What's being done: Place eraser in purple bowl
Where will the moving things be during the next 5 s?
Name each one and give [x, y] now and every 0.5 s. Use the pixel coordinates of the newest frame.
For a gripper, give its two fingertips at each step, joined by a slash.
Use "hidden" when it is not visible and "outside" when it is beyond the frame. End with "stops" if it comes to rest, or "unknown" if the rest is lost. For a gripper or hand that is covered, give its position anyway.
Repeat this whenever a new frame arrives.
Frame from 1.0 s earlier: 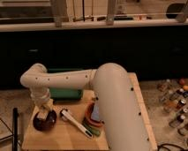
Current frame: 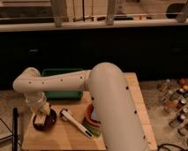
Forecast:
grey rectangular eraser: [41, 116] [42, 117] [43, 118] [44, 120] stops
robot's right gripper: [47, 117]/[35, 117] [51, 117]/[29, 117] stops

